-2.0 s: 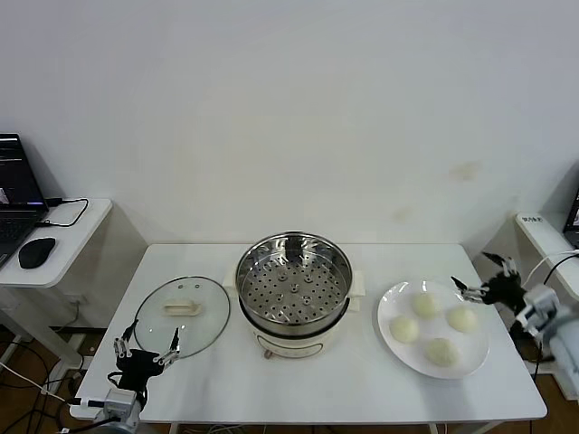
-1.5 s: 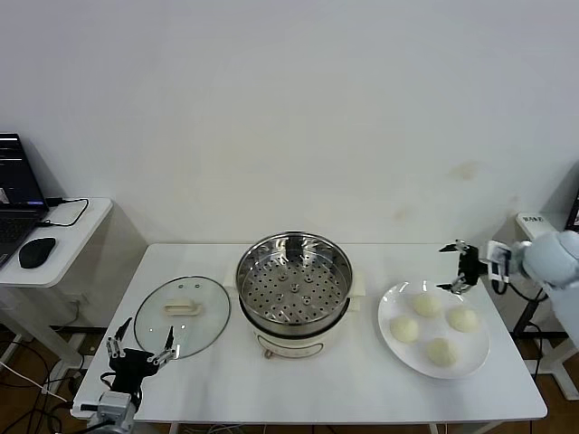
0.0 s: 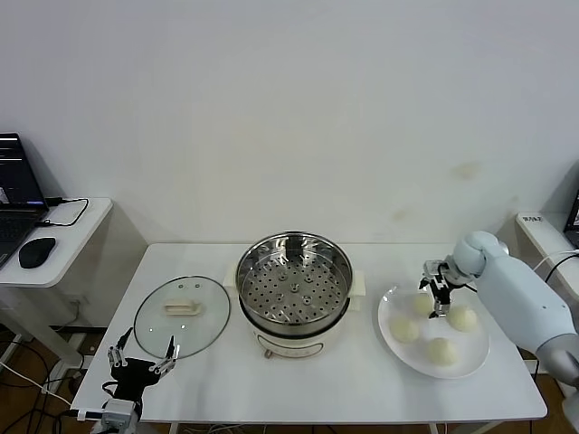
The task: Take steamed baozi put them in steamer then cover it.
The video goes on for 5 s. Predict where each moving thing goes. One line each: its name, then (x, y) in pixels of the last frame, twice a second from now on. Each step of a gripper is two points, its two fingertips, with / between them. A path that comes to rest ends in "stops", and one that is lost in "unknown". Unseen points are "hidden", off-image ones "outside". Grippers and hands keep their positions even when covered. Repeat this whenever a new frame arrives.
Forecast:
white baozi: (424, 304) (418, 285) (411, 267) (394, 246) (342, 222) (303, 236) (294, 246) (292, 255) (292, 259) stops
robot's left gripper: (134, 324)/(175, 333) (135, 326)/(175, 335) (137, 324)/(178, 333) (132, 319)/(174, 328) (125, 314)/(168, 322) (123, 318)/(166, 326) (126, 320)/(169, 328) (129, 320)/(172, 328) stops
robot's right gripper: (425, 290)/(431, 317) (427, 293)/(430, 312) (422, 266)/(425, 285) (377, 219)/(383, 240) (312, 215)/(325, 234) (284, 233)/(304, 246) (281, 246)/(302, 254) (282, 252)/(303, 260) (281, 255)/(303, 263) (277, 245)/(306, 260) (321, 211)/(341, 241)

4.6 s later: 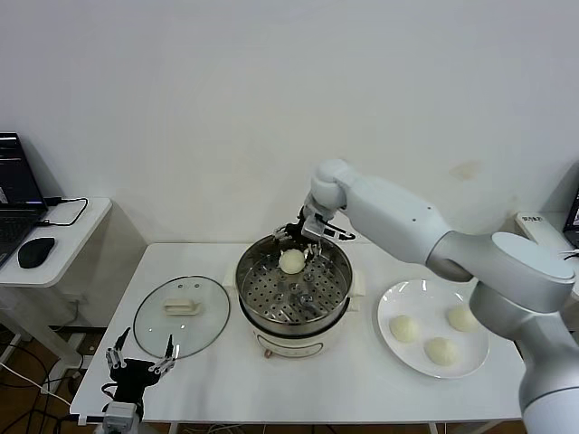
white baozi: (404, 329) (404, 329) (404, 329) (404, 329) (404, 329) (404, 329) (404, 329) (404, 328) (409, 318) (375, 294) (331, 267)
robot's right gripper: (278, 239)/(306, 256) (339, 213)/(355, 244) (406, 260)/(415, 293) (417, 297)/(423, 329) (409, 308)/(413, 339) (406, 313)/(410, 343) (404, 311)/(407, 341) (408, 317)/(411, 340) (412, 301)/(414, 324) (381, 251)/(384, 274) (323, 237)/(327, 260)

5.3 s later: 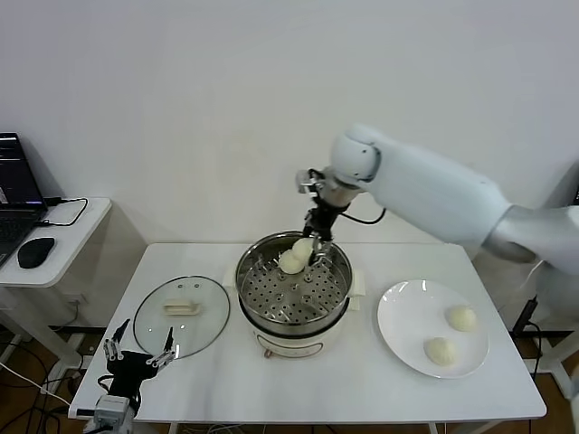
white baozi: (305, 250) (290, 262) (274, 273) (259, 285) stops
white baozi: (441, 352) (441, 352) (441, 352) (441, 352) (441, 352) (441, 352) (441, 352) (441, 352) (441, 352) (436, 329) (431, 306)
robot's left gripper: (131, 316)/(174, 325) (131, 317)/(174, 325) (133, 318)/(175, 327) (134, 319)/(176, 327) (140, 321)/(181, 329) (145, 326)/(186, 335) (143, 330)/(183, 339) (145, 333)/(185, 342) (145, 334)/(184, 343) (146, 334)/(185, 342) (146, 327)/(186, 335)
robot's right gripper: (296, 247)/(300, 269) (267, 265)/(271, 287) (260, 270)/(263, 296) (276, 254)/(281, 284) (360, 246)/(368, 277) (425, 290)/(434, 323) (441, 324)/(449, 357) (443, 335)/(450, 367) (444, 338)/(450, 370) (447, 338)/(450, 362) (433, 290)/(436, 313)

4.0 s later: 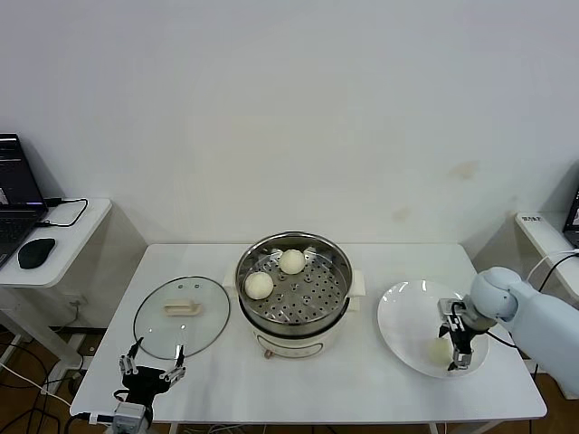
white baozi: (441, 352) (436, 329) (431, 306) (378, 254) (317, 236) (300, 254) (290, 278) (288, 289) (288, 298) (289, 306) (289, 306)
robot's left gripper: (145, 334)/(184, 343) (146, 334)/(185, 342) (146, 327)/(186, 335) (136, 322)/(177, 329) (130, 323)/(172, 329) (129, 324)/(171, 330) (130, 324)/(171, 330) (130, 325)/(172, 331) (131, 325)/(172, 331) (132, 324)/(173, 331) (141, 320)/(181, 328)
robot's right gripper: (444, 338)/(450, 370) (447, 338)/(450, 362) (433, 290)/(436, 313) (364, 230)/(369, 252) (304, 227)/(320, 247) (290, 252)/(315, 264) (277, 278)/(303, 284) (276, 294)/(303, 298) (275, 303)/(302, 307) (271, 289)/(307, 297) (327, 234)/(350, 264)

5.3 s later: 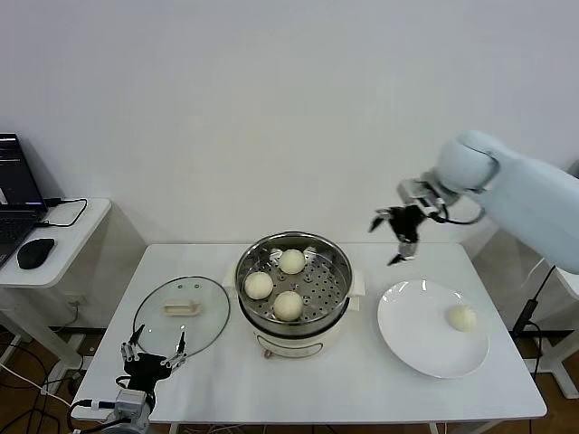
white baozi: (462, 318) (462, 318) (462, 318) (462, 318) (462, 318) (462, 318) (461, 315) (448, 288) (389, 256) (339, 242) (315, 261)
robot's left gripper: (146, 321)/(185, 329) (145, 328)/(184, 336) (142, 336)/(181, 344) (143, 338)/(182, 346) (143, 341)/(182, 349) (144, 342)/(182, 350) (145, 341)/(183, 349) (141, 336)/(179, 344) (130, 326)/(170, 333) (128, 322)/(169, 329) (130, 321)/(171, 328)
robot's right gripper: (389, 235)/(401, 267) (440, 266)/(446, 297) (452, 288)/(459, 318) (463, 300)/(470, 330) (464, 302)/(471, 331) (462, 303)/(468, 331) (465, 304)/(469, 326) (444, 273)/(446, 294) (385, 228)/(387, 249) (333, 231)/(336, 252) (317, 257)/(320, 277)

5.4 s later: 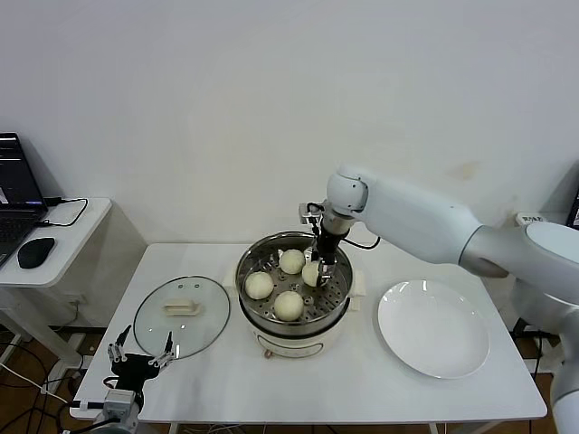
robot's left gripper: (132, 322)/(172, 329) (135, 322)/(175, 329) (136, 319)/(176, 327) (134, 308)/(174, 314) (134, 299)/(174, 308) (143, 289)/(174, 306) (163, 294)/(176, 315) (168, 291)/(176, 313) (167, 285)/(174, 307) (168, 279)/(176, 300) (165, 275)/(175, 295)
robot's right gripper: (317, 265)/(321, 286) (322, 265)/(326, 291) (323, 239)/(324, 268) (346, 179)/(328, 206) (403, 201)/(372, 213) (459, 264)/(426, 264) (479, 288)/(445, 284) (487, 299)/(453, 294) (491, 305)/(457, 300) (494, 310)/(459, 304) (492, 312)/(458, 307)

